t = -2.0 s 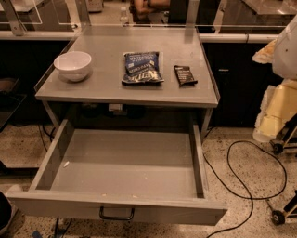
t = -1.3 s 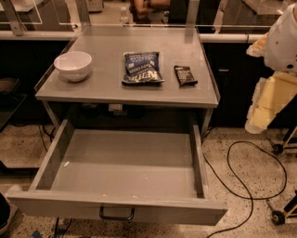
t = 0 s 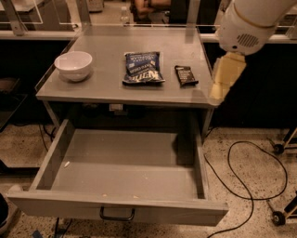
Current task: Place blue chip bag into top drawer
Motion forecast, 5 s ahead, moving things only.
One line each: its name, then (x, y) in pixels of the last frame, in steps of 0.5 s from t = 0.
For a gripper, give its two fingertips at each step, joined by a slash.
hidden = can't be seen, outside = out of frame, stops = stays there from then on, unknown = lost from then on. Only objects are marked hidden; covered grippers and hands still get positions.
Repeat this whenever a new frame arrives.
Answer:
robot gripper with yellow fingers: (214, 103)/(217, 34) (205, 91)/(206, 27) (202, 87)/(202, 25) (185, 74)/(182, 17) (174, 65)/(171, 12) (166, 60)/(163, 8) (157, 58)/(156, 8) (154, 61)/(152, 13) (152, 65)/(151, 18) (154, 68)/(153, 23) (155, 71)/(154, 27)

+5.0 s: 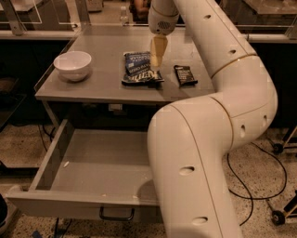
blue chip bag: (142, 68) (142, 68) (142, 68) (142, 68) (142, 68) (142, 68) (142, 67) (142, 65) (143, 64) (144, 61) (145, 53)
robot gripper with yellow fingers: (155, 71)/(154, 27) (156, 77)/(156, 34) (156, 79)/(157, 36) (149, 83)/(149, 40) (146, 84)/(147, 42) (146, 86)/(147, 44) (145, 82)/(147, 51) (145, 77)/(146, 61) (145, 73)/(146, 67) (146, 70)/(147, 64) (148, 62)/(148, 56)

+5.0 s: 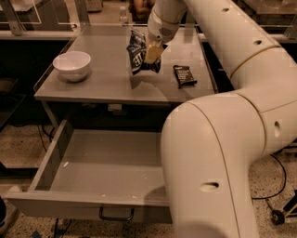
blue chip bag: (145, 53) (145, 53) (142, 61) (141, 71) (145, 82) (148, 93) (150, 106) (148, 114) (145, 132) (143, 138) (142, 149)
robot gripper with yellow fingers: (148, 62)/(148, 56) (148, 63)/(149, 57) (145, 70)/(146, 64) (145, 80)/(146, 74) (149, 90)/(150, 83) (153, 101)/(153, 94) (155, 114)/(155, 107) (153, 121)/(153, 114) (149, 141)/(150, 133) (148, 146)/(148, 139) (145, 158)/(146, 150)

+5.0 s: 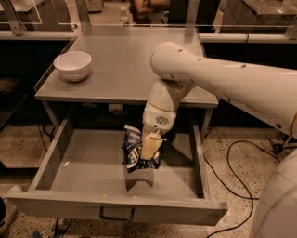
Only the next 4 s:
blue chip bag: (142, 149) (147, 160) (149, 167) (152, 168) (154, 169) (154, 170) (154, 170) (155, 168) (157, 160)
robot gripper with yellow fingers: (145, 158)/(146, 150) (147, 169)/(149, 162) (148, 176)/(150, 168) (151, 176)/(153, 169) (153, 176)/(155, 169) (153, 177)/(155, 170) (153, 177)/(155, 170) (152, 182)/(158, 163) (149, 191)/(164, 145)

